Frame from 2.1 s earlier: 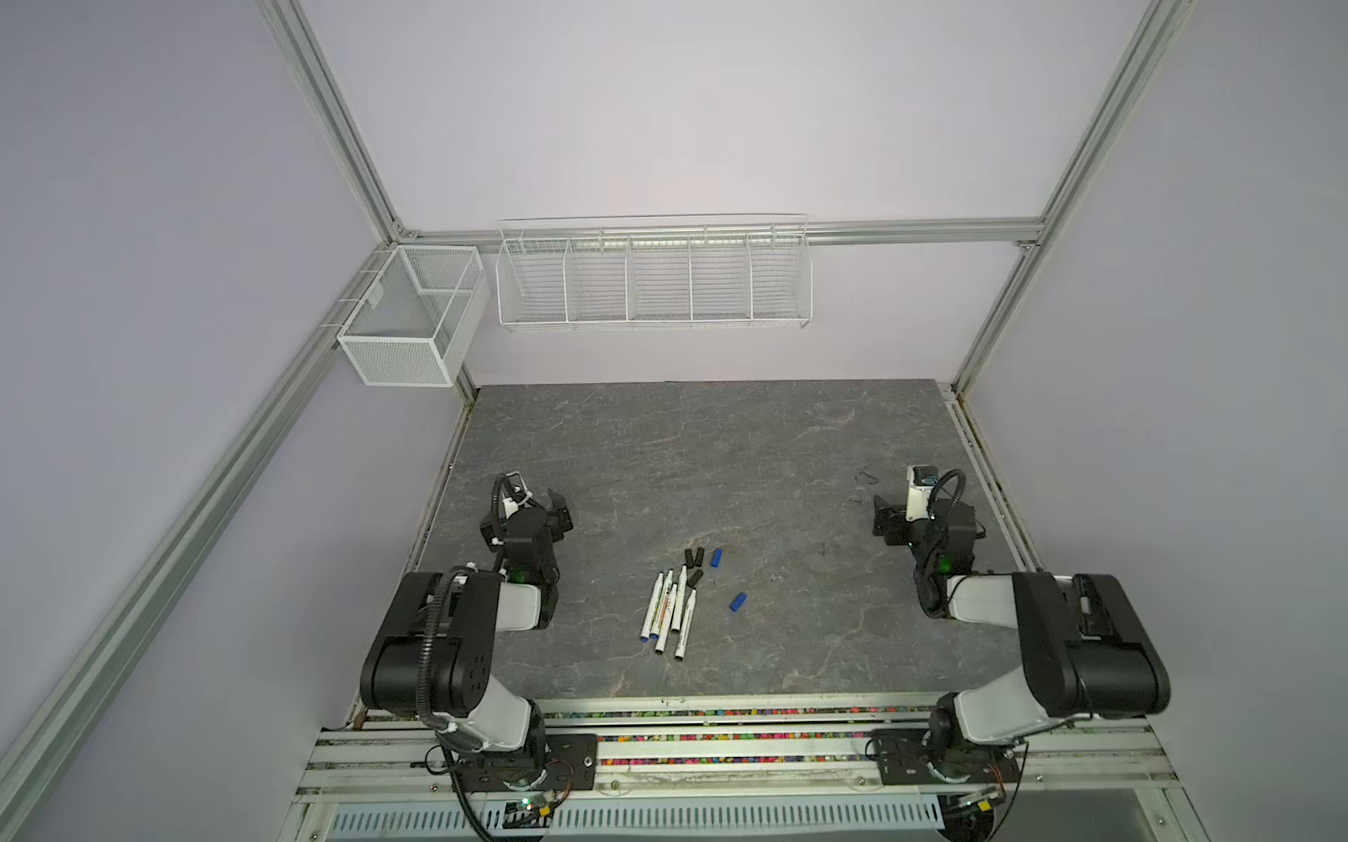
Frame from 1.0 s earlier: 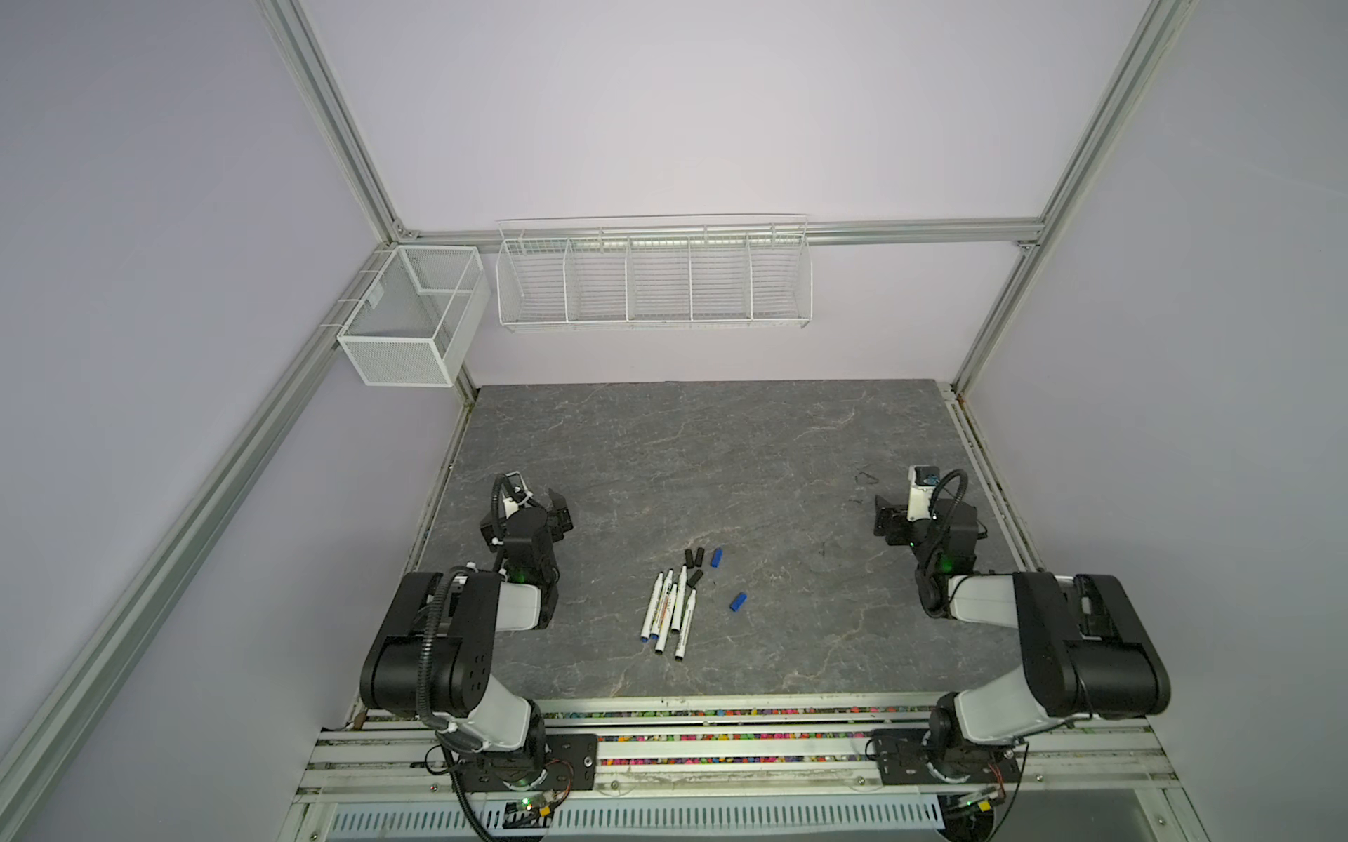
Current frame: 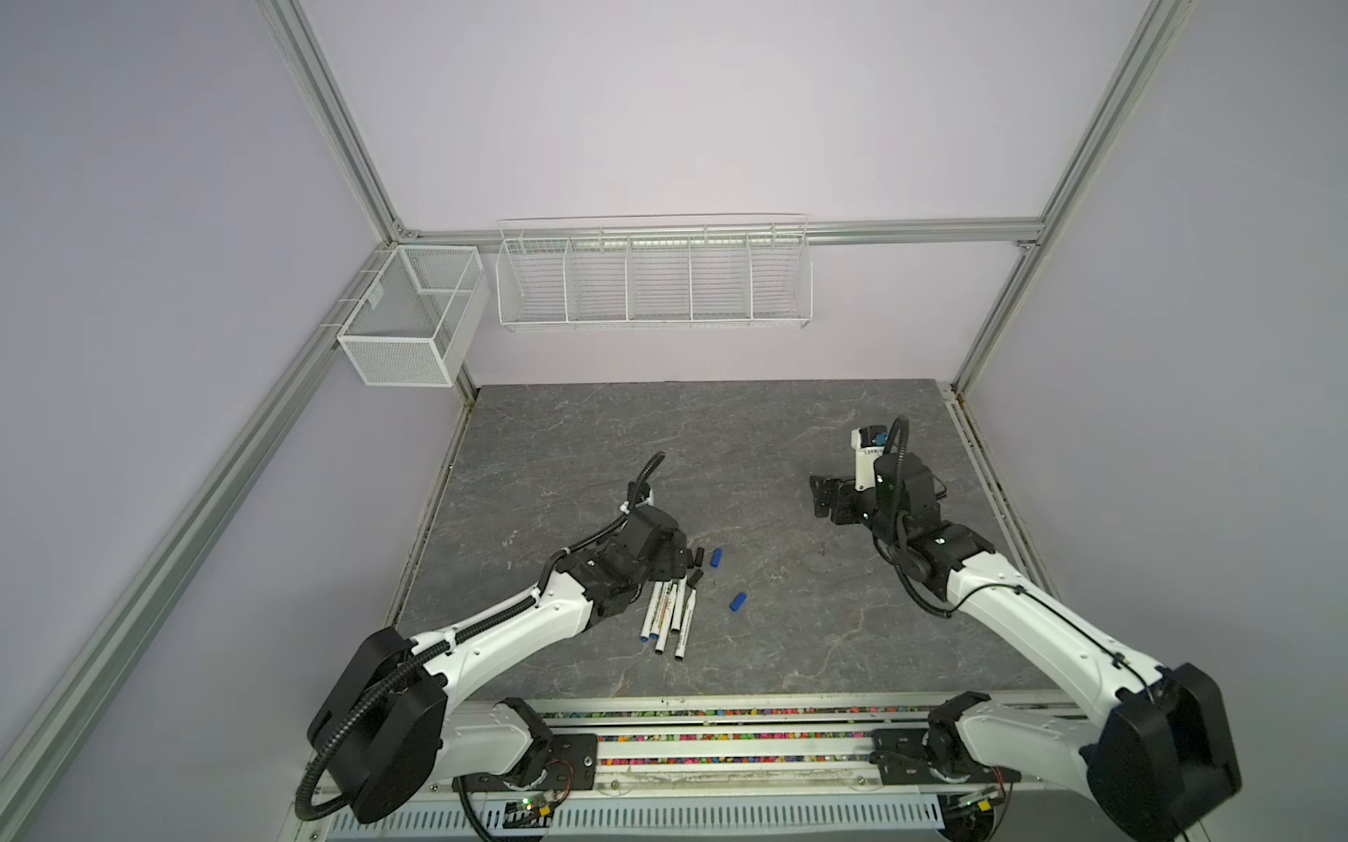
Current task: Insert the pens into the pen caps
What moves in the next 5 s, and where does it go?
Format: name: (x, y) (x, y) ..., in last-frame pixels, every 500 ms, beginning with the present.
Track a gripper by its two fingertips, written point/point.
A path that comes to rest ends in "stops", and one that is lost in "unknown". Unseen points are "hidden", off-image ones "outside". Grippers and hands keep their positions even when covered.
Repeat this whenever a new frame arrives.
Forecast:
white marker pen: (651, 606) (651, 606) (651, 606) (647, 606) hidden (723, 504) (731, 498) (723, 492) (725, 486) (703, 481) (658, 473)
left gripper: (674, 560)/(697, 562) (642, 600)/(666, 604) (640, 606)/(659, 608) (642, 604)/(653, 606) (663, 549)/(674, 552) (719, 504)/(729, 506) (728, 501)/(739, 504) (727, 502)/(740, 506) (729, 495)/(746, 499) (706, 490)/(720, 492) (660, 488)/(673, 485)
right gripper: (811, 480)/(830, 482) (792, 478)/(811, 480) (788, 480)/(807, 482) (788, 480)/(807, 482) (773, 469)/(792, 472) (728, 484)/(744, 481) (724, 481)/(736, 477) (723, 477)/(734, 473) (729, 472)/(737, 467) (733, 483)/(744, 479) (734, 539)/(750, 534)

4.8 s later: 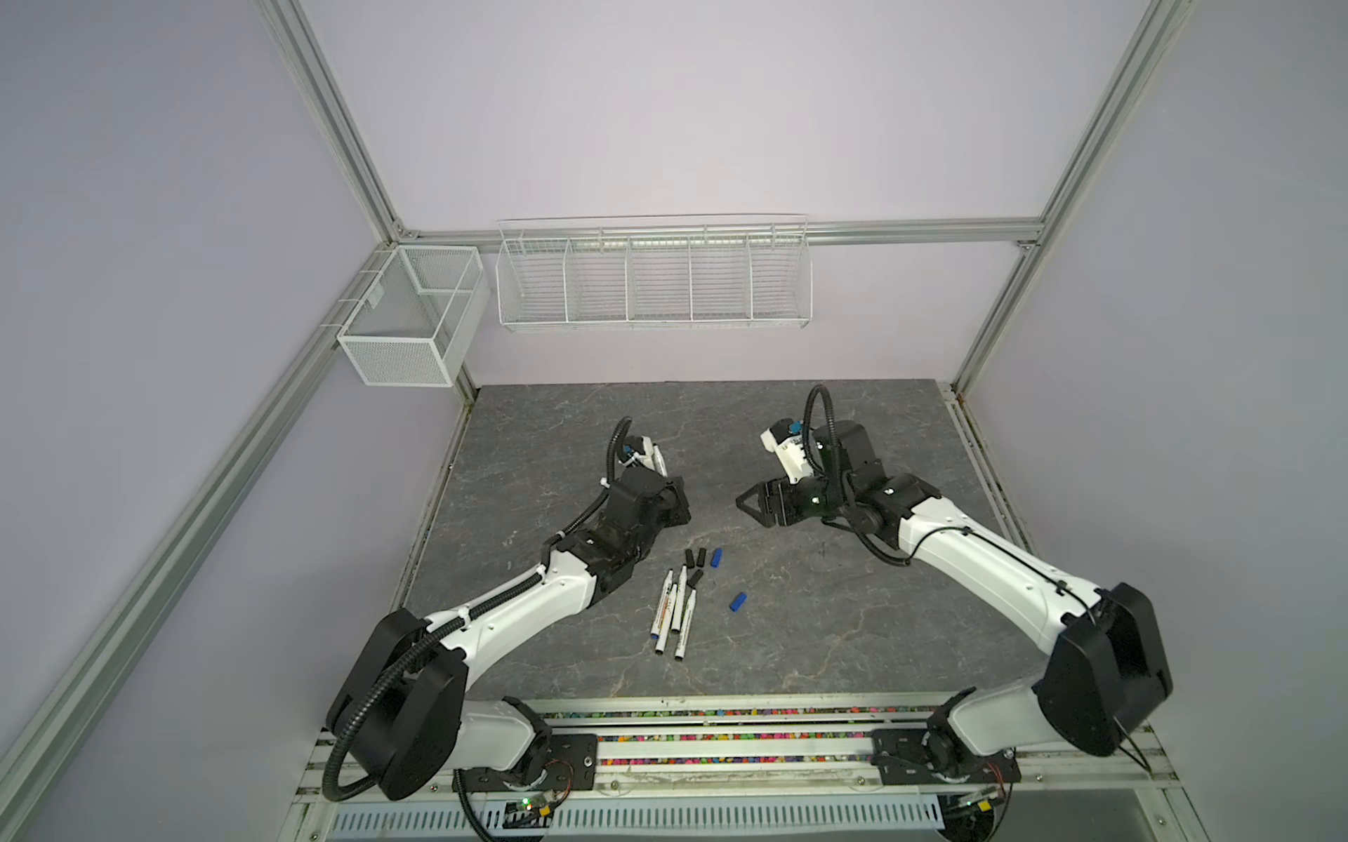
white marker pen: (668, 474) (643, 472) (631, 473) (628, 474) (628, 476) (630, 476) (630, 479) (632, 481) (634, 482) (687, 493) (714, 495)
blue pen cap: (737, 602) hidden hidden hidden hidden hidden hidden hidden hidden hidden (741, 476)
left gripper: (670, 486)/(682, 484) (647, 490)/(659, 487) (636, 492)/(648, 490) (632, 493)/(644, 490) (633, 493)/(645, 490) (634, 493)/(647, 491) (634, 496)/(647, 494) (636, 497)/(648, 495) (638, 497)/(651, 495) (687, 503)/(699, 503) (712, 499)/(727, 499)
right gripper: (735, 501)/(750, 497) (732, 596)/(750, 590) (720, 612)/(737, 608) (715, 602)/(729, 600) (721, 590)/(733, 591) (723, 577)/(733, 579) (727, 578)/(738, 580) (730, 574)/(739, 576) (729, 568)/(738, 570) (741, 482)/(748, 476) (737, 472)/(744, 465)

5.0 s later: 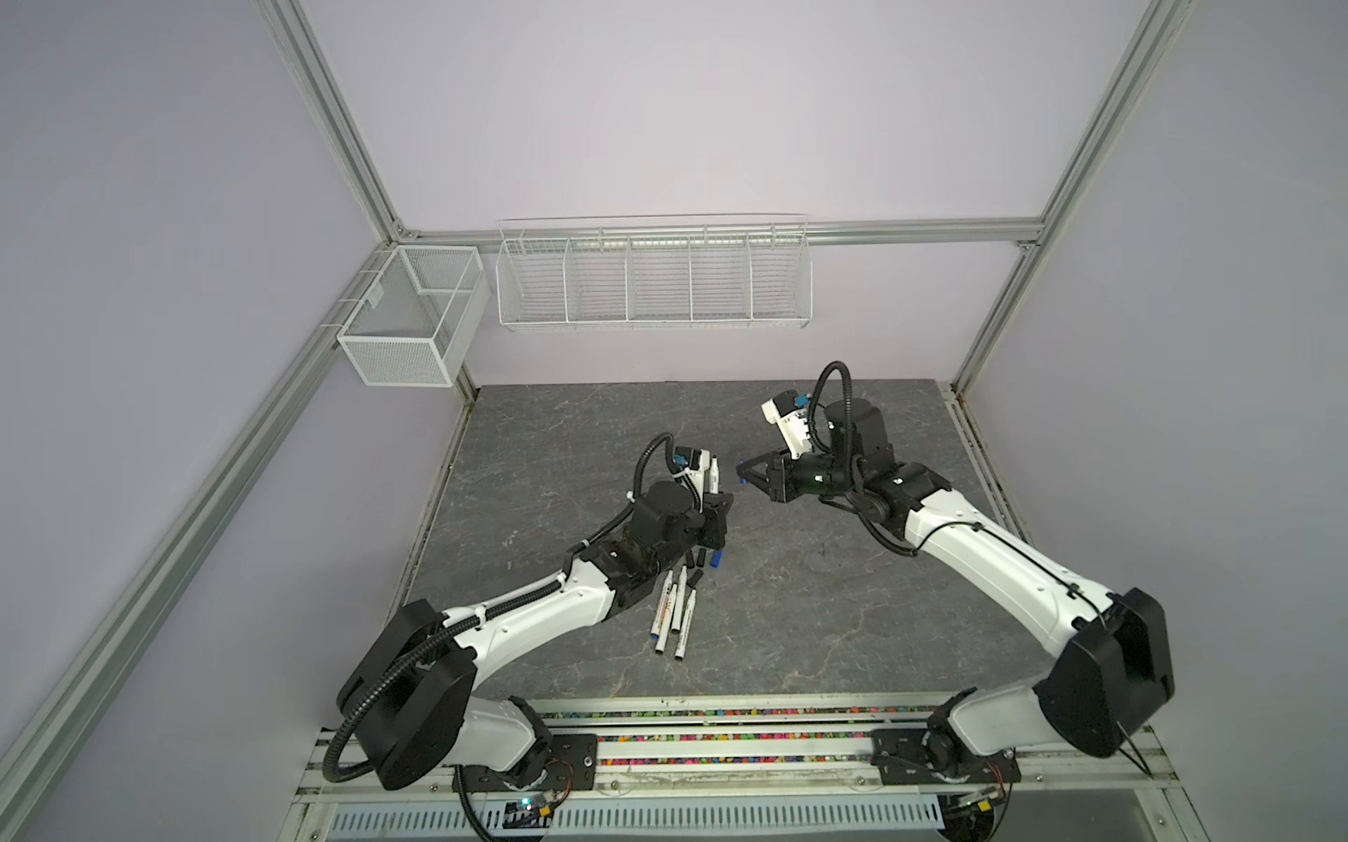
white marker pen: (714, 495) (726, 499) (731, 501) (731, 502) (734, 506) (738, 499) (739, 488) (732, 468) (740, 484) stops
blue pen cap: (741, 476) (738, 453) (733, 448) (732, 457) (737, 469) (743, 461) (749, 452) (737, 437) (746, 453) (748, 460) (750, 465)
left gripper: (712, 499)/(727, 499) (724, 503)/(739, 505) (729, 505)/(744, 507) (729, 506)/(744, 509) (732, 510)/(746, 513) (736, 501)/(753, 504) (739, 490)/(756, 493) (729, 474)/(742, 476) (738, 487)/(754, 489) stops
right gripper: (737, 472)/(744, 465) (734, 449)/(740, 444) (729, 444)/(737, 438) (728, 453)/(735, 447) (733, 465)/(739, 459) (740, 457)/(746, 451) (746, 450)/(754, 443) (737, 474)/(743, 457) (737, 435)/(753, 418) (728, 435)/(738, 427) (732, 441)/(739, 435)

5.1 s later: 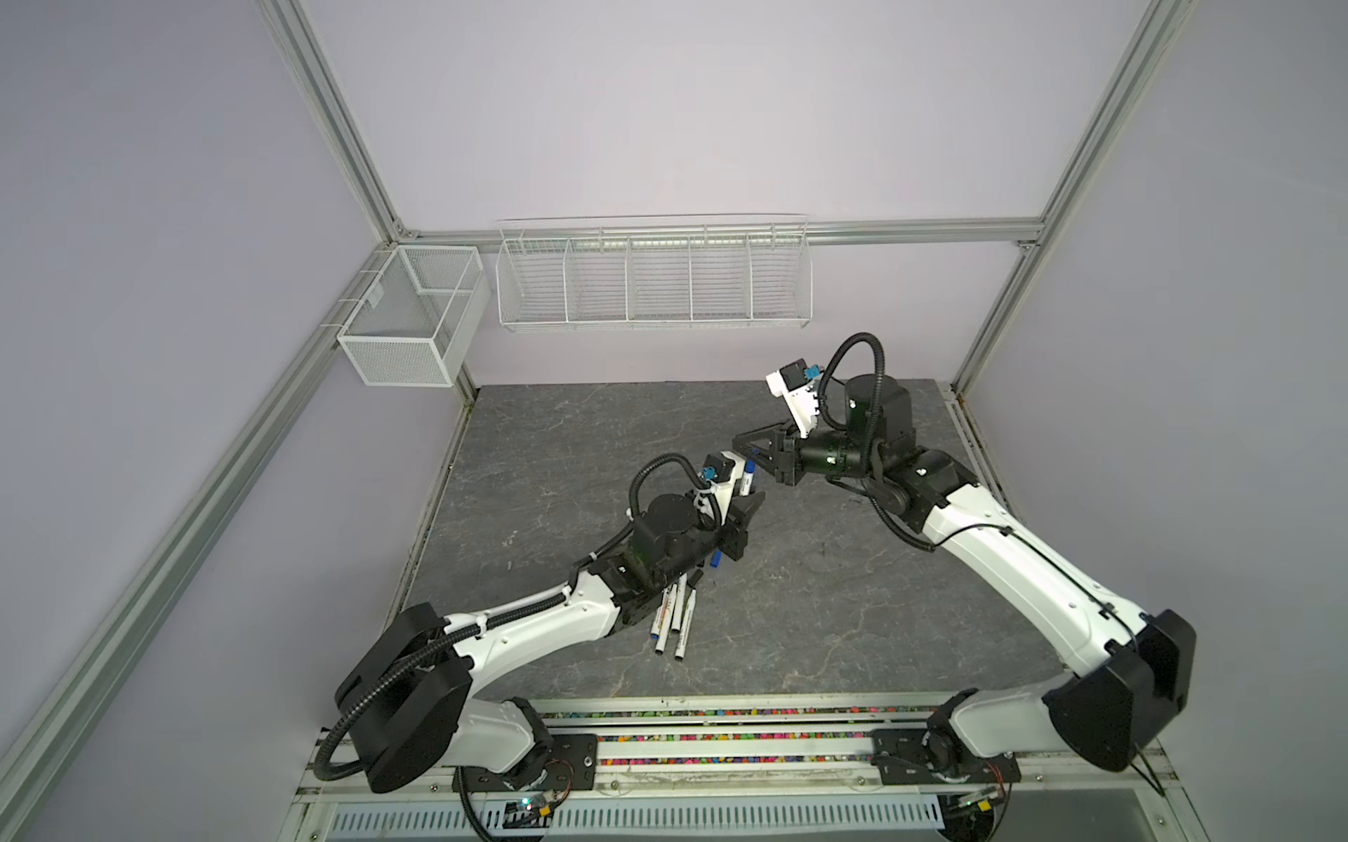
white marker pen: (744, 493) (750, 485) (749, 476) (746, 472) (738, 468) (739, 467) (745, 469) (732, 460) (680, 457) (672, 482) (674, 495)
blue pen cap: (750, 465) (758, 457) (756, 447) (756, 442) (746, 438) (750, 440) (758, 444) (739, 432) (680, 433) hidden hidden
left gripper: (741, 495)/(758, 497) (748, 489)/(765, 495) (749, 480)/(767, 486) (746, 474)/(763, 480) (738, 468)/(755, 474) (739, 467)/(754, 474) (743, 471)/(760, 478) (728, 466)/(741, 470) (675, 459)/(688, 460) (668, 486)/(682, 486) (663, 495)/(689, 493)
right gripper: (733, 442)/(739, 436) (741, 436)/(747, 429) (740, 424)/(746, 418) (741, 421)/(748, 415) (730, 417)/(738, 411) (733, 419)/(741, 412) (743, 425)/(751, 418) (736, 466)/(746, 458) (759, 460)/(767, 453) (760, 469)/(769, 463) (765, 478)/(773, 472)

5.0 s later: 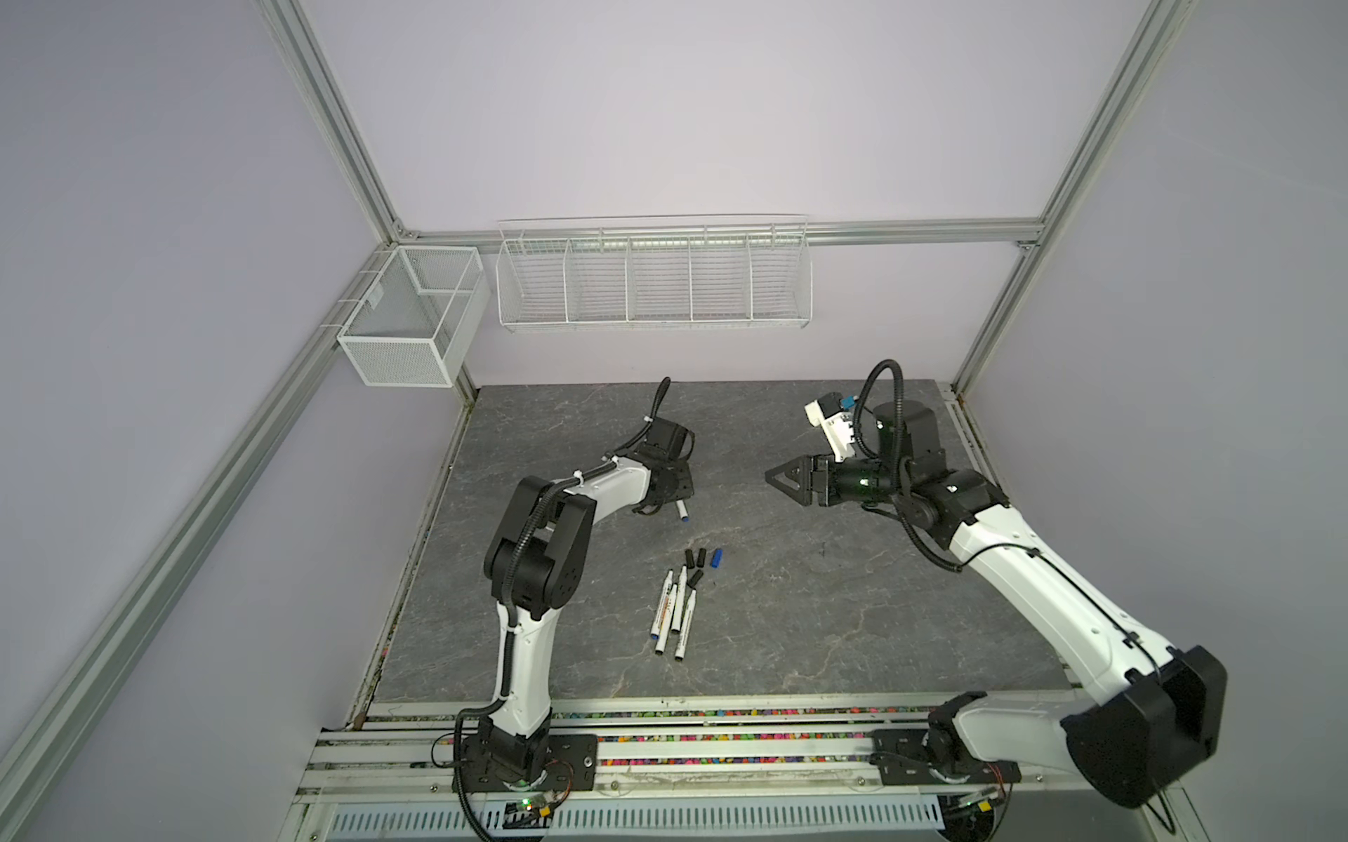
white marker pen: (661, 604) (661, 604) (661, 603) (660, 603) (659, 602) (659, 603) (666, 585) (695, 540) (727, 519) (741, 501) (745, 492)
left gripper: (663, 495)/(689, 493) (649, 514)/(672, 514) (646, 562)/(668, 562) (648, 587)/(669, 589) (649, 604)/(669, 606) (649, 603)/(666, 606) (660, 587)/(673, 589) (689, 543)/(701, 546) (722, 507)/(733, 510) (736, 488)/(746, 492) (743, 486)/(757, 490)
right gripper: (765, 478)/(773, 472) (765, 478)/(773, 472) (764, 478)/(772, 472) (763, 479)/(771, 473) (762, 480)/(771, 474) (762, 480)/(771, 474) (762, 480)/(771, 474) (756, 479)/(764, 472) (736, 475)/(745, 468) (729, 469)/(739, 463) (732, 461)/(742, 455)

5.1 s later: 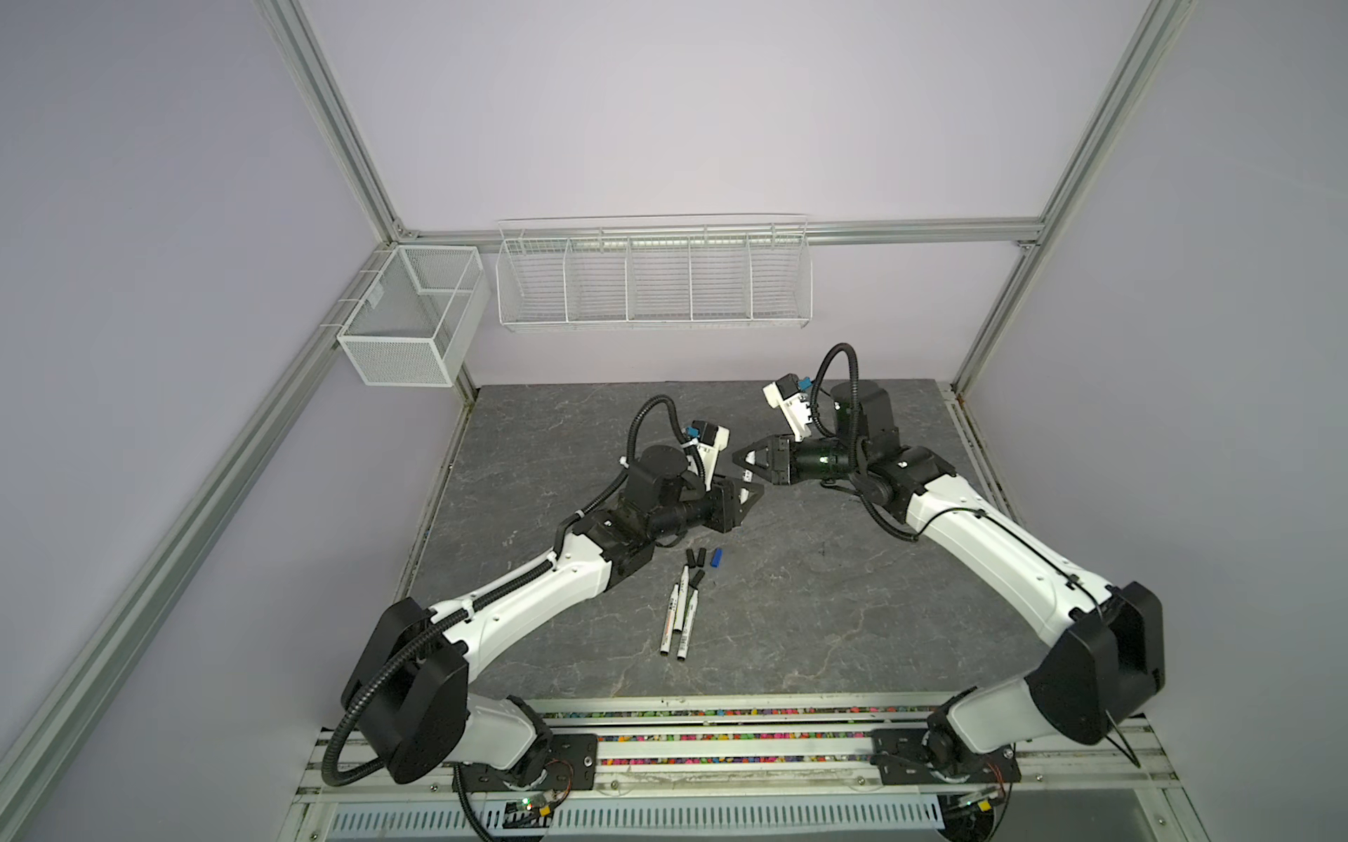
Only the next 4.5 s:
white marker pen: (746, 490) (748, 490) (669, 480) (631, 482) (628, 484) (630, 485) (637, 485) (674, 489) (742, 502) (753, 500)
blue pen cap: (716, 558) (716, 558) (716, 558) (716, 558) hidden hidden hidden hidden (780, 447) (764, 455)
left gripper: (746, 486)/(760, 490) (748, 484)/(762, 488) (668, 488)/(680, 488) (633, 495)/(646, 493) (630, 495)/(642, 493) (631, 495)/(644, 493) (637, 493)/(650, 491) (673, 496)/(687, 495) (740, 507)/(755, 509) (750, 504)/(766, 507)
right gripper: (733, 459)/(744, 453) (733, 457)/(744, 450) (724, 501)/(738, 496) (705, 554)/(722, 556) (704, 563)/(720, 565) (714, 562)/(725, 565) (716, 557)/(727, 560) (737, 515)/(746, 515) (776, 439)/(782, 434) (759, 446)/(766, 441)

